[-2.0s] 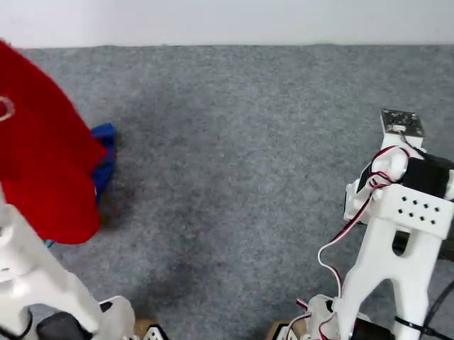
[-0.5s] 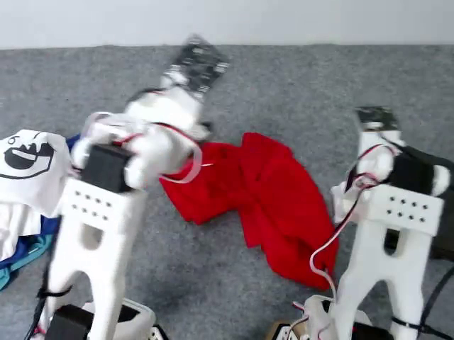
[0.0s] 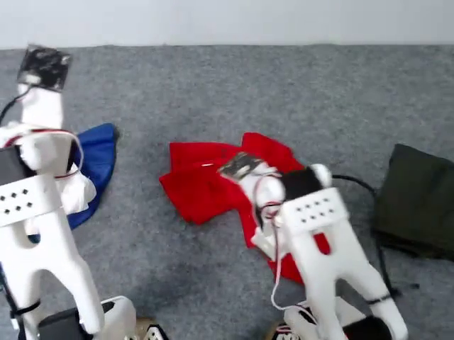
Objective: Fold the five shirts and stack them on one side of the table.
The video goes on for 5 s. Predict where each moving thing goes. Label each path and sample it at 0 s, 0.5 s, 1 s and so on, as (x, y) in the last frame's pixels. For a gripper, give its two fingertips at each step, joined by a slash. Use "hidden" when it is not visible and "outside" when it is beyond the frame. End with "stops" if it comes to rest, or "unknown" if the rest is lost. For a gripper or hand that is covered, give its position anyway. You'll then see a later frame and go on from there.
left gripper: (57, 152)/(72, 150) (51, 160)/(65, 160) stops
right gripper: (268, 256)/(279, 248) (248, 259)/(266, 247) (240, 257)/(263, 241) (239, 258)/(261, 240) (247, 253)/(268, 232) (247, 254)/(264, 233) (247, 248)/(253, 242) (241, 237)/(248, 233) (249, 232)/(259, 228) (257, 227)/(270, 222) (235, 247)/(249, 236)

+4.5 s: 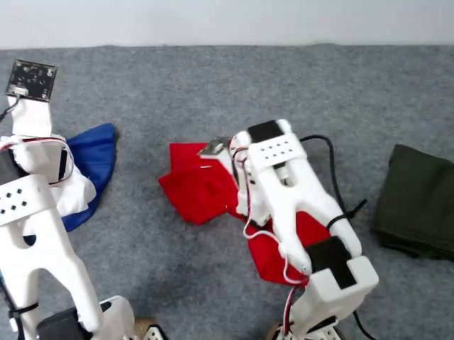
red T-shirt: (255, 204) (256, 204) (257, 205) (257, 205) (257, 205) (257, 204) (260, 202) (264, 203) stops
left gripper: (50, 158)/(65, 158) (50, 158)/(65, 158) (50, 158)/(65, 158) (1, 181)/(11, 178) (1, 181)/(11, 178) (11, 177)/(21, 176) (62, 164)/(76, 166) (131, 160)/(147, 171) (147, 169)/(164, 183) (160, 177)/(177, 191) (161, 181)/(169, 187)
right gripper: (257, 227)/(270, 222) (235, 247)/(249, 236) (213, 267)/(228, 249) (195, 273)/(216, 246) (197, 272)/(215, 248) (208, 259)/(215, 252) (253, 233)/(259, 229) (319, 230)/(324, 226) (323, 229)/(328, 225) stops

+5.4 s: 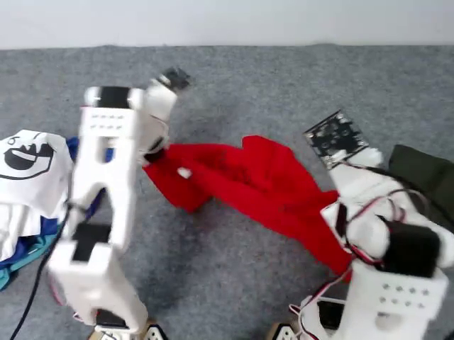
red T-shirt: (261, 195) (223, 136) (114, 163) (114, 197) (121, 214) (120, 216) (118, 216) (118, 216) (118, 216) (127, 207) (152, 182)
left gripper: (150, 155)/(155, 158) (77, 64)/(82, 67) (13, 34)/(17, 38) (37, 108)/(42, 111) (51, 177)/(56, 180) (47, 197)/(52, 200) (40, 207)/(45, 210) (40, 207)/(45, 210) (39, 207)/(44, 210) (48, 186)/(53, 189) (70, 133)/(75, 136)
right gripper: (342, 204)/(348, 200) (404, 127)/(431, 117) (428, 107)/(450, 77) (353, 145)/(377, 130) (236, 214)/(253, 200) (189, 235)/(205, 219) (162, 244)/(177, 225) (162, 248)/(179, 227) (161, 236)/(171, 224) (178, 204)/(184, 199) (222, 144)/(228, 139)

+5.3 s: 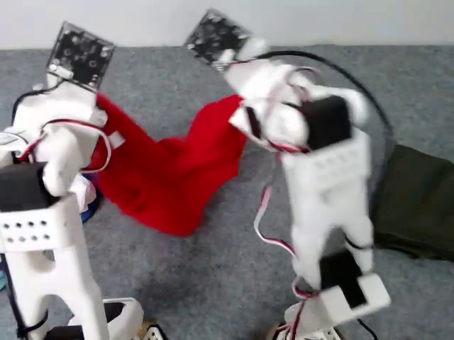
red T-shirt: (167, 166) (220, 138) (273, 128) (277, 145) (268, 169) (259, 194) (247, 169) (243, 166) (241, 173) (241, 187) (242, 191)
left gripper: (84, 101)/(89, 103) (85, 48)/(91, 51) (87, 40)/(91, 45) (103, 62)/(106, 67) (121, 89)/(125, 93) (140, 116)/(144, 120) (139, 83)/(144, 86) (140, 83)/(144, 87) (141, 102)/(144, 105) (135, 144)/(138, 146) (131, 165)/(136, 169)
right gripper: (248, 108)/(254, 103) (358, 59)/(364, 60) (409, 51)/(419, 50) (400, 61)/(410, 59) (380, 74)/(387, 71) (359, 86)/(364, 83) (343, 72)/(348, 69) (338, 81)/(343, 78) (335, 104)/(340, 101) (328, 153)/(333, 150) (329, 180)/(335, 176)

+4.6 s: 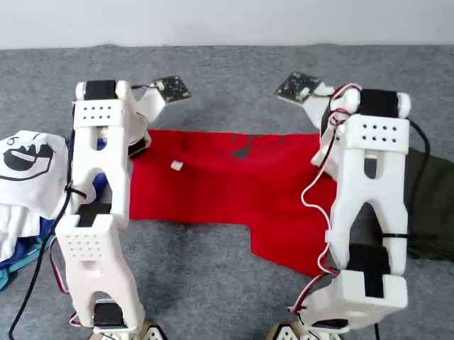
left gripper: (133, 152)/(137, 154) (130, 168)/(135, 172) (127, 184)/(134, 190) (123, 200)/(132, 208) (127, 196)/(136, 206) (130, 193)/(140, 203) (142, 187)/(154, 197) (169, 176)/(182, 184) (236, 209)/(245, 218) (263, 228)/(268, 237) (271, 229)/(275, 236)
right gripper: (326, 163)/(331, 160) (330, 184)/(336, 180) (333, 204)/(340, 200) (336, 225)/(345, 220) (326, 210)/(336, 206) (315, 195)/(327, 192) (320, 179)/(333, 177) (348, 161)/(360, 159) (422, 223)/(433, 227) (426, 247)/(436, 251) (423, 251)/(433, 255)

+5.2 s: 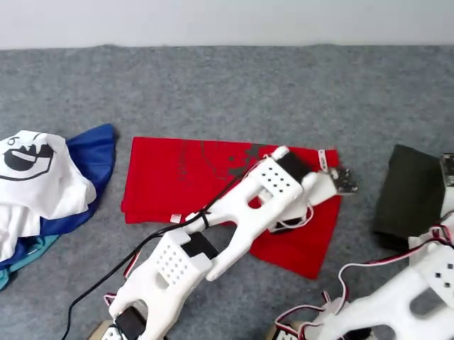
red T-shirt: (244, 194) (244, 194) (244, 194) (244, 194) (243, 192) (238, 186) (235, 182) stops
left gripper: (271, 225)/(275, 232) (279, 238)/(283, 250) (279, 251)/(282, 269) (274, 256)/(275, 276) (276, 255)/(277, 263) (283, 225)/(286, 229) (280, 198)/(283, 204) (268, 179)/(273, 185) (256, 160)/(263, 167) (262, 160)/(268, 168) (276, 167)/(282, 174)

